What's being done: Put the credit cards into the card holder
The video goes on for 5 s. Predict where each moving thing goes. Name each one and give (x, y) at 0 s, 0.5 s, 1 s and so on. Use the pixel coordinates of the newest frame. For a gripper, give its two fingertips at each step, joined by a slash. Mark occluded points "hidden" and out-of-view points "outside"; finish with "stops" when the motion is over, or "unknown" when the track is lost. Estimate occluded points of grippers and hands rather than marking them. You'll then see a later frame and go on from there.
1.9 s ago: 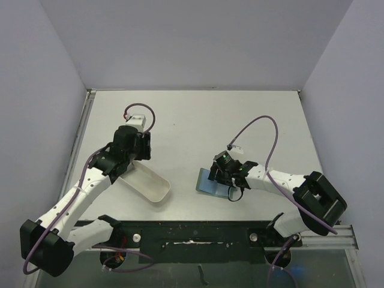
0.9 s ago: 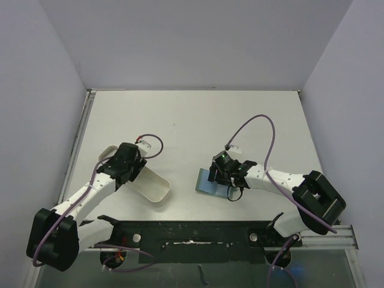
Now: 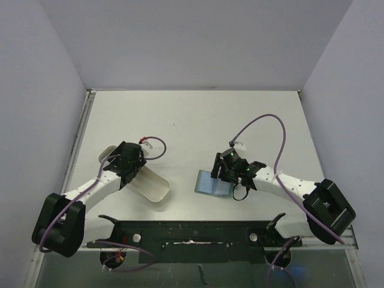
black credit card: hidden hidden hidden hidden hidden (143, 145) (166, 155) (196, 170) (204, 177) (211, 184) (211, 184)
robot's left gripper: (113, 157)/(125, 167) (111, 156)/(119, 162) (115, 158)/(118, 161) (119, 160)/(119, 160) (122, 158)/(122, 158) (128, 142)/(128, 142) (164, 150)/(164, 150) (198, 169)/(198, 169) (205, 178)/(205, 178) (209, 180)/(209, 180) (210, 180)/(210, 180)
robot's right gripper: (213, 174)/(225, 177) (213, 174)/(225, 177) (213, 175)/(226, 178) (213, 174)/(226, 178) (214, 176)/(227, 179) (217, 175)/(228, 178) (226, 181)/(230, 182) (231, 186)/(234, 186) stops

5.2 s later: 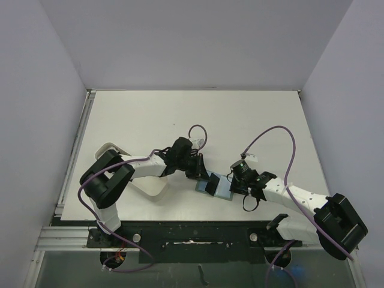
black credit card: (212, 184) (214, 185) (214, 184) (216, 184) (218, 184) (220, 185) (218, 184) (217, 184) (217, 184) (219, 184) (221, 184)
robot's left gripper: (210, 180)/(210, 180) (211, 181)/(211, 181) (211, 179)/(211, 179) (212, 180)/(212, 180) (215, 180)/(215, 180) (215, 181)/(215, 181) (214, 180)/(217, 179) (213, 181)/(217, 180) (210, 179)/(215, 179) (215, 183)/(219, 183) (218, 182)/(222, 181)

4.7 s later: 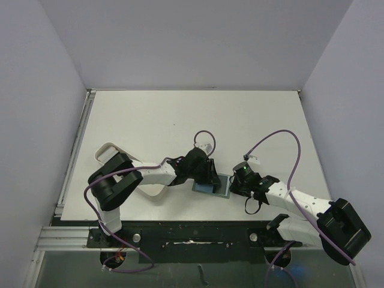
robot's left gripper: (216, 183)/(220, 182) (217, 181)/(221, 180) (212, 177)/(218, 177) (215, 178)/(220, 178) (217, 180)/(222, 179) (219, 180)/(222, 180) (218, 180)/(225, 179) (192, 153)/(202, 155) (139, 143)/(150, 147) (113, 157)/(126, 164) (114, 156)/(126, 164)

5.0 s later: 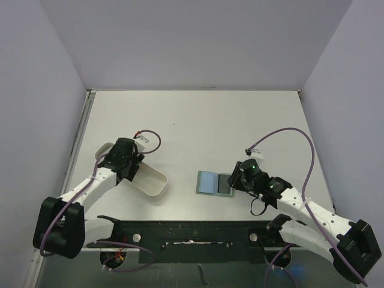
black credit card: hidden hidden hidden hidden hidden hidden hidden hidden (138, 140) (164, 145) (192, 160)
robot's left gripper: (114, 156)/(126, 164) (116, 157)/(127, 166) (110, 151)/(121, 159) (110, 152)/(117, 158) (113, 155)/(115, 157) (115, 156)/(115, 156) (117, 154)/(117, 154) (117, 150)/(117, 150) (124, 138)/(124, 138) (160, 139)/(160, 139) (188, 156)/(188, 156)
robot's right gripper: (229, 180)/(232, 181) (229, 179)/(233, 180) (229, 179)/(232, 180) (230, 179)/(233, 179) (230, 178)/(233, 179) (230, 178)/(233, 179) (230, 178)/(233, 179) (231, 179)/(234, 180) (229, 173)/(233, 174) (219, 164)/(221, 165) (208, 159)/(211, 159)

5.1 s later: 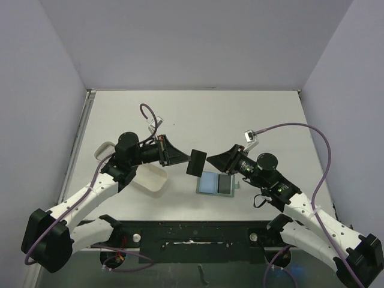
black credit card: (196, 163) (199, 166) (200, 166) (201, 167) (208, 171) (219, 175) (221, 174) (221, 177) (220, 181) (219, 182) (218, 184)
robot's left gripper: (191, 158)/(191, 158) (194, 161)/(194, 161) (194, 160)/(194, 160) (195, 161)/(195, 161) (191, 161)/(195, 161) (197, 173)/(199, 173) (201, 179)/(201, 179) (200, 183)/(200, 183) stops
robot's right gripper: (208, 158)/(210, 158) (206, 156)/(209, 156) (210, 156)/(212, 156) (208, 157)/(208, 158) (213, 164)/(213, 164) (224, 168)/(224, 168) (226, 166)/(226, 166) (225, 169)/(225, 169) (224, 172)/(224, 172) (223, 174)/(223, 174) (222, 175)/(222, 175)

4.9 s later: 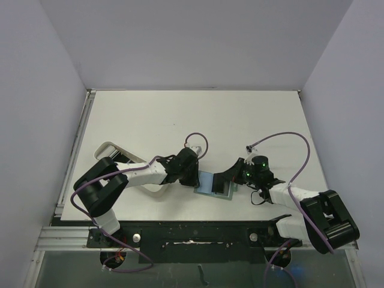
robot's left gripper: (199, 185)/(199, 185) (199, 185)/(199, 185) (200, 185)/(200, 185) (199, 185)/(203, 185) (196, 185)/(203, 185) (190, 183)/(198, 184) (194, 184)/(201, 185) (198, 185)/(204, 186) (200, 187)/(206, 187) stops
robot's right gripper: (222, 174)/(222, 174) (223, 177)/(223, 177) (223, 176)/(223, 176) (223, 177)/(223, 177) (222, 177)/(222, 177) (222, 177)/(222, 177) (221, 177)/(221, 177) (221, 176)/(221, 176) (220, 175)/(225, 177) (215, 177)/(221, 178) (213, 177)/(216, 178)

